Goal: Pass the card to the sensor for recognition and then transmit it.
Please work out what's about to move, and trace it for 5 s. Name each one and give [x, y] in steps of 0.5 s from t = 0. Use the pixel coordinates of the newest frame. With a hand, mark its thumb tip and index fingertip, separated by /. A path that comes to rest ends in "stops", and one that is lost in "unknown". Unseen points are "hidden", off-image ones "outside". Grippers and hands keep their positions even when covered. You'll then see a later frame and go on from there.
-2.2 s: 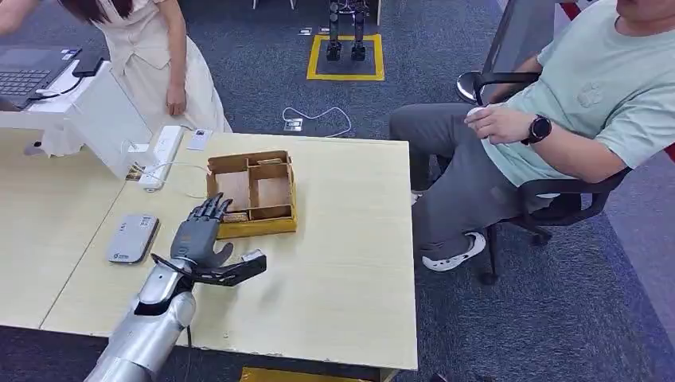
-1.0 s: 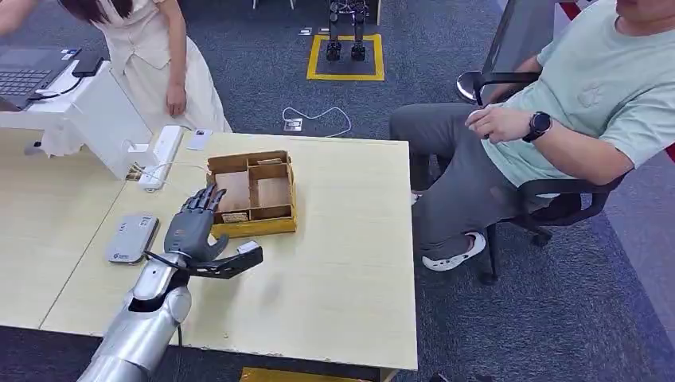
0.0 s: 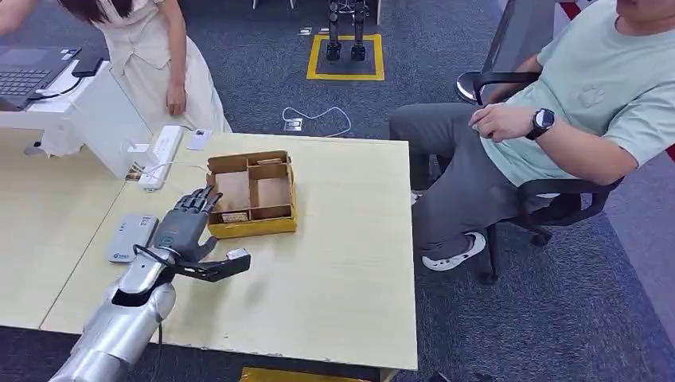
round white sensor: [481, 118] [487, 115] [492, 112] [496, 109] hidden hidden hidden hidden hidden hidden hidden
left robot hand: [215, 238]/[220, 194] [206, 241]/[212, 197] [195, 244]/[202, 200] [179, 246]/[189, 201] [176, 246]/[188, 201] [179, 241]/[190, 195] [190, 236]/[201, 190] [205, 238]/[216, 193] [208, 240]/[219, 196] [205, 238]/[218, 194] [209, 231]/[223, 188]
human hand on the right: [484, 109]/[469, 123] [489, 107]/[476, 122] [494, 104]/[483, 119] [499, 98]/[489, 112] [497, 93]/[487, 107] [493, 91]/[482, 104] [486, 93]/[475, 106] [481, 96]/[469, 110] [481, 94]/[470, 109] [480, 85]/[469, 100] [480, 82]/[469, 96]

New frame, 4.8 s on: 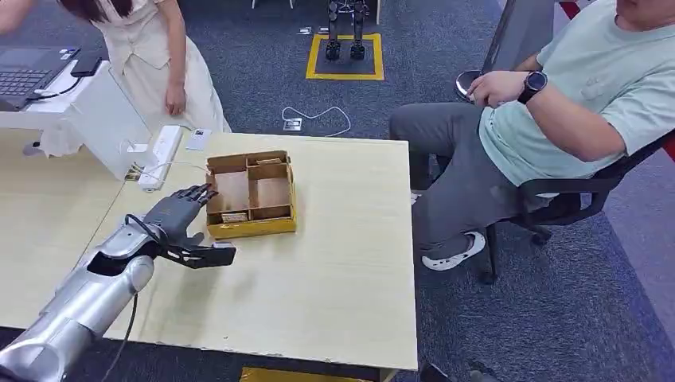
yellow cardboard divider box: [251, 194] [251, 194] [251, 194] [251, 194] [245, 195] [236, 195] [227, 196] [225, 197] [226, 198] [227, 200] [227, 204]
small beige card: [235, 217] [235, 217] [235, 217] [235, 217] [233, 218] [229, 219] [224, 219] [224, 220] [225, 222] [224, 225] [221, 231]
left robot hand: [202, 235]/[216, 192] [220, 225]/[234, 181] [224, 224]/[239, 182] [212, 234]/[231, 194] [208, 235]/[225, 200] [207, 232]/[219, 206] [207, 229]/[212, 212] [207, 230]/[211, 216] [203, 233]/[219, 192] [202, 235]/[220, 186] [196, 241]/[216, 191]
human hand on the left: [167, 109]/[171, 115] [167, 109]/[171, 116] [168, 110]/[172, 116] [168, 110]/[172, 116] [167, 108]/[171, 115] [165, 106]/[168, 112] [163, 103]/[166, 110] [167, 92]/[173, 100] [165, 144]/[174, 149] [182, 169]/[192, 172] [190, 175]/[201, 176]
human hand on the right: [479, 79]/[468, 93] [481, 86]/[471, 100] [483, 90]/[474, 103] [485, 89]/[475, 103] [485, 89]/[476, 103] [485, 90]/[476, 104] [485, 91]/[476, 104] [485, 92]/[475, 105] [486, 91]/[476, 105] [490, 85]/[480, 99] [497, 78]/[487, 91]

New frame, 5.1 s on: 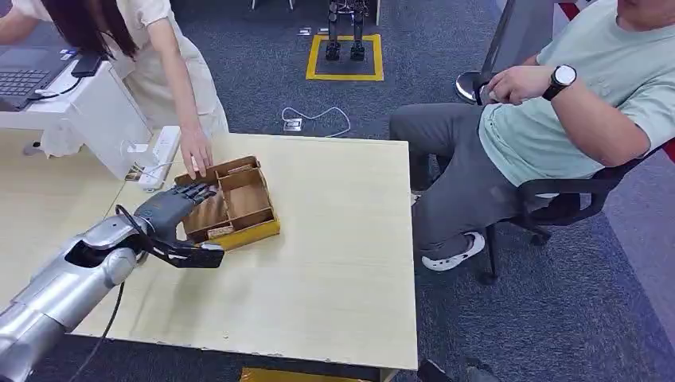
yellow cardboard divider box: [227, 205] [227, 205] [234, 198] [242, 191] stops
small beige card: [220, 232] [218, 229] [219, 221] [220, 212] [220, 212] hidden hidden hidden hidden hidden hidden
left robot hand: [194, 243]/[215, 192] [172, 227]/[193, 172] [160, 229]/[185, 173] [148, 231]/[177, 173] [167, 242]/[200, 187] [198, 256]/[231, 206] [211, 268]/[244, 216] [233, 270]/[260, 219] [249, 266]/[270, 215] [250, 262]/[268, 209] [247, 256]/[261, 204]
human hand on the left: [191, 175]/[202, 176] [186, 166]/[197, 172] [186, 179]/[206, 184] [187, 192]/[215, 196] [186, 203]/[210, 208] [178, 197]/[197, 207] [180, 198]/[196, 203] [185, 126]/[196, 131] [178, 94]/[184, 102] [171, 106]/[176, 114] [172, 107]/[176, 114]
human hand on the right: [499, 77]/[488, 90] [512, 76]/[501, 90] [516, 73]/[506, 87] [520, 70]/[510, 83] [520, 75]/[510, 89] [517, 81]/[507, 94] [508, 80]/[497, 93] [503, 81]/[491, 94] [499, 83]/[487, 95] [495, 85]/[483, 98] [494, 88]/[481, 101]

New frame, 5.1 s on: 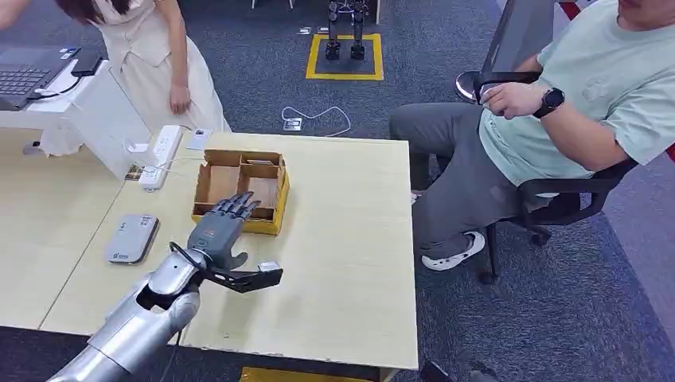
yellow cardboard divider box: [242, 191] [242, 191] [242, 191] [242, 191] [241, 192] [241, 192] [241, 193] [242, 203] [243, 211] stops
round white sensor: [490, 99] [486, 101] [482, 104] [475, 112] [473, 114] [471, 115] [469, 117] [473, 100] [479, 78] [478, 60] [448, 64]
left robot hand: [246, 255]/[259, 203] [248, 257]/[258, 204] [249, 252]/[256, 197] [251, 252]/[256, 197] [249, 248]/[252, 202] [248, 243]/[247, 206] [246, 238]/[243, 211] [245, 236]/[242, 216] [246, 231]/[242, 217] [242, 202]/[239, 189] [227, 162]/[226, 151]
human hand on the left: [172, 107]/[176, 114] [172, 107]/[176, 114] [172, 107]/[176, 114] [172, 107]/[176, 114] [172, 107]/[176, 114] [172, 107]/[176, 114] [172, 107]/[176, 114] [172, 107]/[176, 114] [172, 107]/[177, 114] [172, 106]/[177, 113] [182, 87]/[187, 94]
human hand on the right: [494, 89]/[481, 101] [489, 91]/[477, 103] [485, 94]/[472, 107] [479, 102]/[465, 114] [477, 104]/[464, 116] [476, 106]/[462, 118] [475, 108]/[461, 120] [479, 90]/[464, 102] [485, 69]/[470, 79] [485, 50]/[469, 59] [457, 52]/[441, 64]

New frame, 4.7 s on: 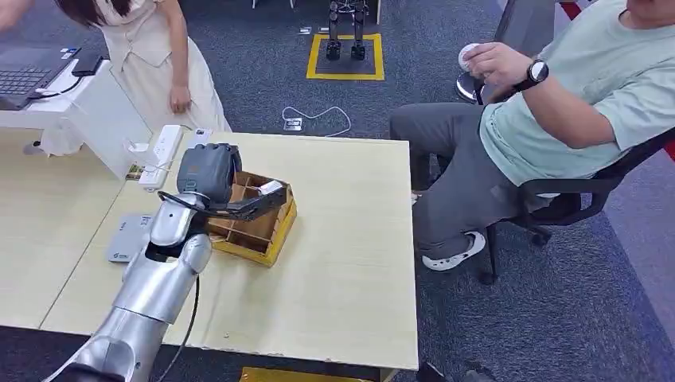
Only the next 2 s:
round white sensor: [472, 58] [432, 68] [435, 88] stops
left robot hand: [236, 177]/[235, 165] [221, 152]/[220, 141] [160, 113]/[155, 99] [132, 115]/[126, 100] [89, 116]/[80, 101]
human hand on the left: [172, 106]/[176, 113] [189, 74]/[194, 81] [176, 114]/[182, 121] [139, 130]/[145, 150] [107, 129]/[110, 145]
human hand on the right: [480, 47]/[464, 57] [442, 55]/[425, 69] [446, 75]/[431, 91] stops

